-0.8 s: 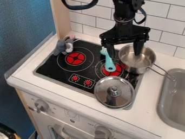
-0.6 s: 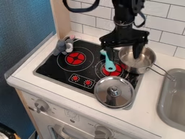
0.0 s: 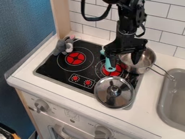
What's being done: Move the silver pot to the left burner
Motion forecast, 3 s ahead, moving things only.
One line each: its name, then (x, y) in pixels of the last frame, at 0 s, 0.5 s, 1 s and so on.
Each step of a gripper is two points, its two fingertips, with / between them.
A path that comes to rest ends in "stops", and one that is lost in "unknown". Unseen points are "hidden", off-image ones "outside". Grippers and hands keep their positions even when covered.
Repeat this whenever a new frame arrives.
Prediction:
silver pot with wire handle: (138, 59) (140, 61) (147, 66) (139, 55) (105, 47) (82, 53) (77, 61)
black robot gripper: (114, 67)/(135, 64) (120, 71)/(135, 68) (126, 72)/(132, 70) (116, 61)/(122, 59) (84, 54)/(90, 52) (62, 60)/(68, 58) (59, 69)/(64, 67)

